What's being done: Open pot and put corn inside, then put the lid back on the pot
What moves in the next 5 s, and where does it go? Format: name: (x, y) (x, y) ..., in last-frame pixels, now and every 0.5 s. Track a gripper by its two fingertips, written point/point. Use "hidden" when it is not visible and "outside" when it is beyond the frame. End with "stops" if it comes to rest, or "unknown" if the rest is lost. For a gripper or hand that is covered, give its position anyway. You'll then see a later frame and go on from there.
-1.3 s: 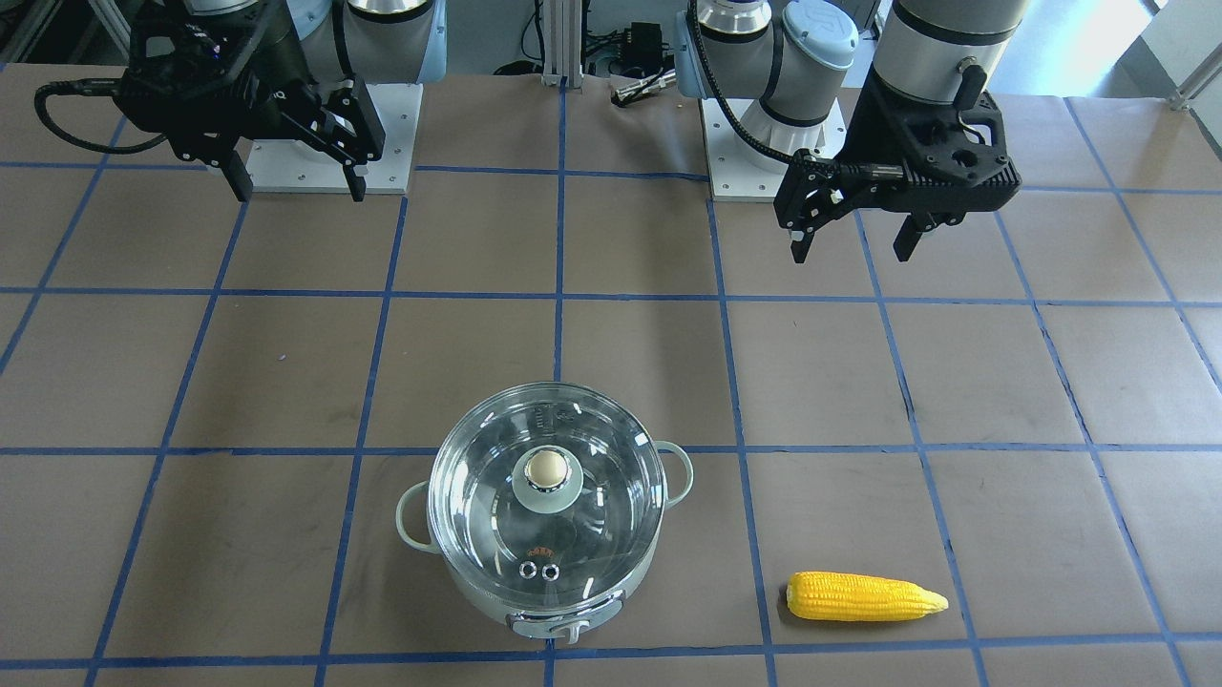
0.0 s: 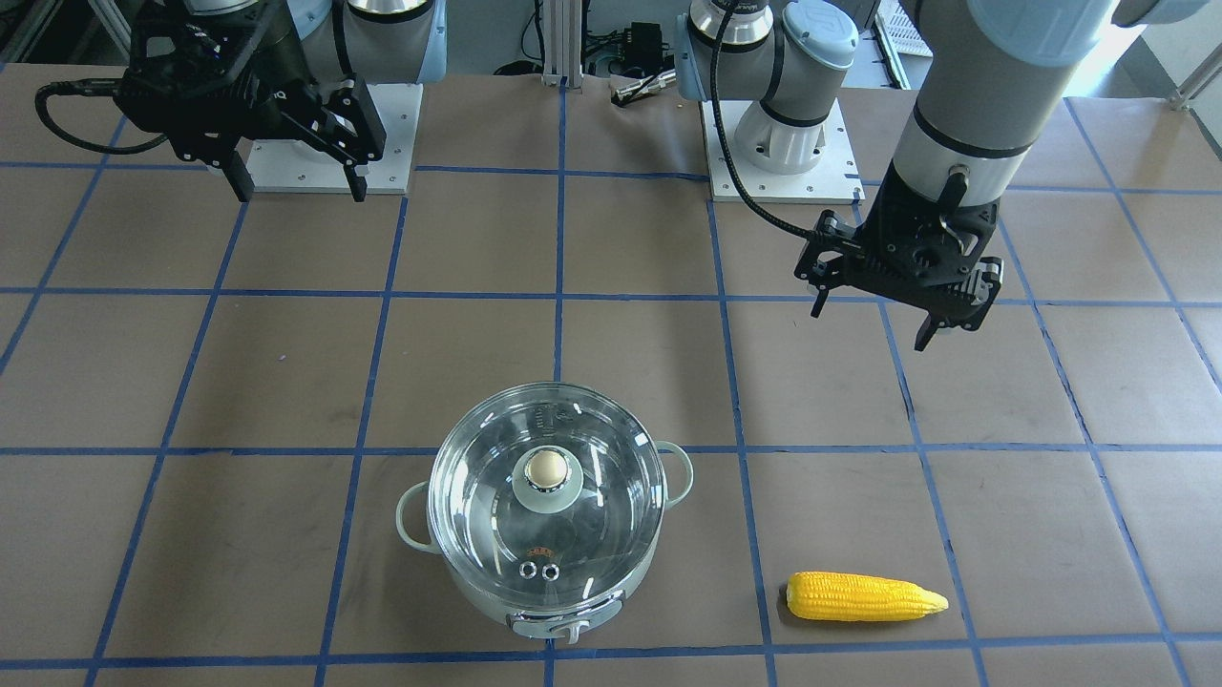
glass pot lid with knob: (548, 492) (548, 492) (548, 492) (548, 492) (548, 492) (548, 492) (548, 492) (548, 492) (548, 492) (548, 492) (484, 424)
yellow corn cob: (863, 597) (863, 597) (863, 597) (863, 597) (863, 597) (863, 597) (863, 597) (863, 597) (871, 597) (880, 597) (879, 561)
robot's left gripper: (913, 342)/(819, 313) (991, 421)/(905, 368) (975, 501)/(906, 434) (930, 555)/(878, 482) (897, 591)/(857, 516) (895, 626)/(858, 550) (891, 637)/(855, 562) (883, 637)/(849, 562) (880, 629)/(852, 568) (909, 612)/(892, 577) (974, 589)/(950, 555)
robot's right gripper: (362, 203)/(257, 202) (368, 204)/(264, 204) (368, 205)/(264, 205) (365, 220)/(260, 219) (404, 302)/(296, 296) (548, 430)/(454, 418) (581, 479)/(494, 467) (580, 490)/(502, 480) (574, 492)/(511, 484) (569, 489)/(522, 484) (552, 444)/(501, 442)

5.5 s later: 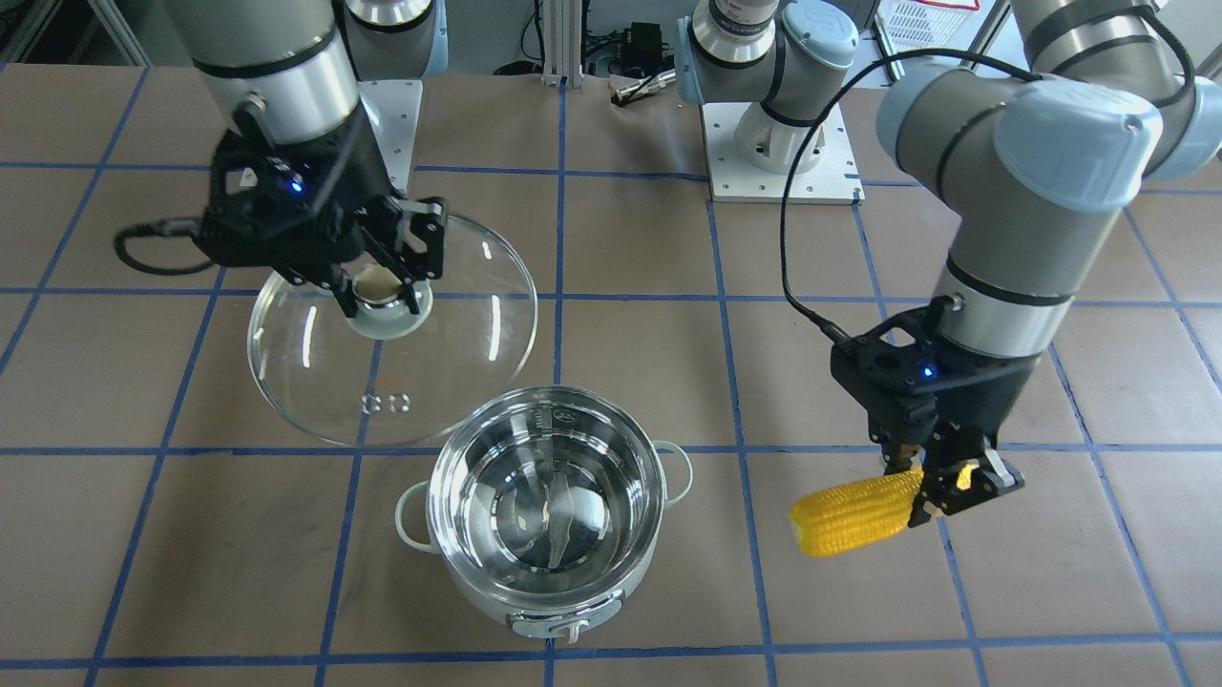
glass pot lid with knob: (393, 326) (343, 269) (315, 242) (308, 241) (302, 240) (303, 240) (304, 245) (305, 253) (398, 344) (482, 419) (557, 483)
yellow corn cob: (874, 510) (709, 456) (614, 444) (579, 468) (548, 492) (549, 513) (549, 524) stops
robot's left gripper: (906, 516)/(882, 491) (715, 445)/(690, 425) (618, 442)/(598, 422) (577, 485)/(564, 463) (568, 504)/(557, 481) (565, 517)/(551, 489) (576, 516)/(537, 451) (635, 445)/(583, 382) (818, 406)/(735, 350) (880, 378)/(782, 344) (883, 362)/(784, 345)
robot's right gripper: (408, 301)/(351, 303) (346, 225)/(290, 231) (343, 222)/(287, 228) (334, 223)/(278, 230) (329, 223)/(273, 230) (330, 223)/(274, 230) (330, 224)/(274, 231) (332, 232)/(275, 239) (399, 303)/(342, 313) (538, 431)/(486, 435) (582, 475)/(533, 478)

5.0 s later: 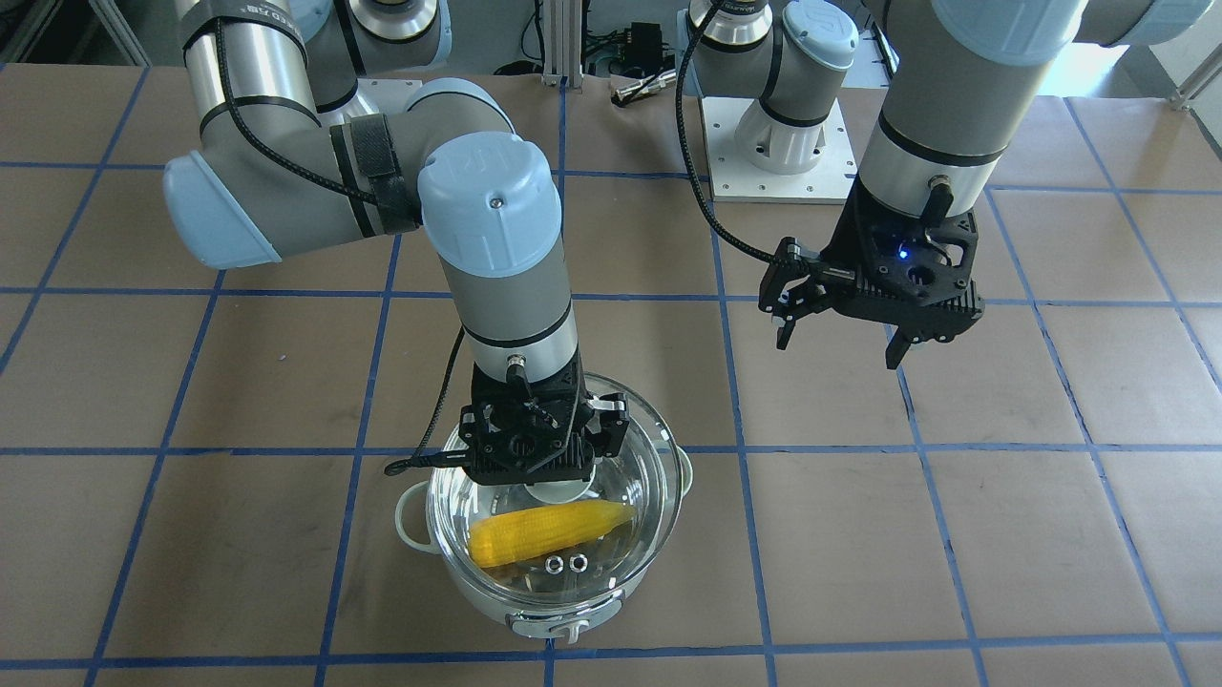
robot's left gripper: (883, 362)/(784, 345) (896, 337)/(797, 331) (898, 314)/(800, 314) (890, 323)/(794, 323) (889, 323)/(793, 323) (888, 324)/(793, 324) (887, 325)/(792, 325) stops
robot's right gripper: (583, 476)/(534, 478) (581, 483)/(533, 485) (573, 484)/(526, 485) (573, 485)/(526, 486) (572, 486)/(525, 488) (572, 487)/(525, 489) (572, 489)/(525, 491) (571, 490)/(525, 491) (571, 490)/(524, 492) (585, 483)/(499, 487) (516, 416)/(418, 417)

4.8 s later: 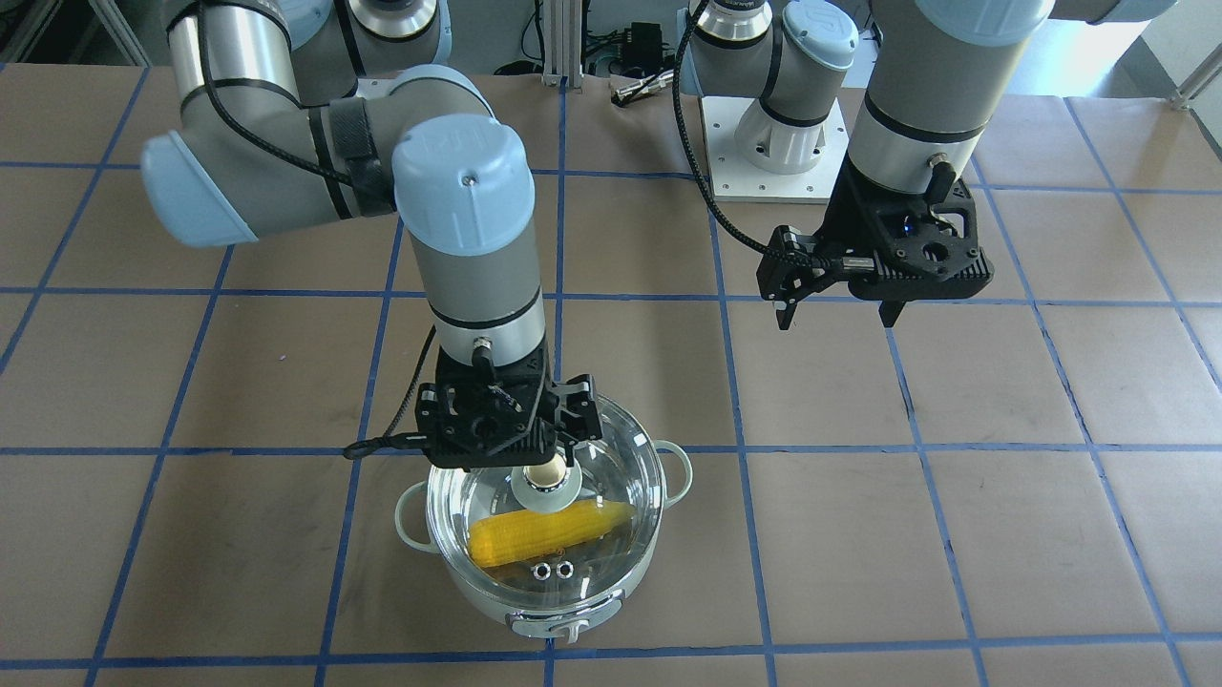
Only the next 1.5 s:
robot's right gripper: (569, 466)/(476, 469) (429, 328)/(325, 325) (367, 236)/(262, 231) (370, 231)/(266, 227)

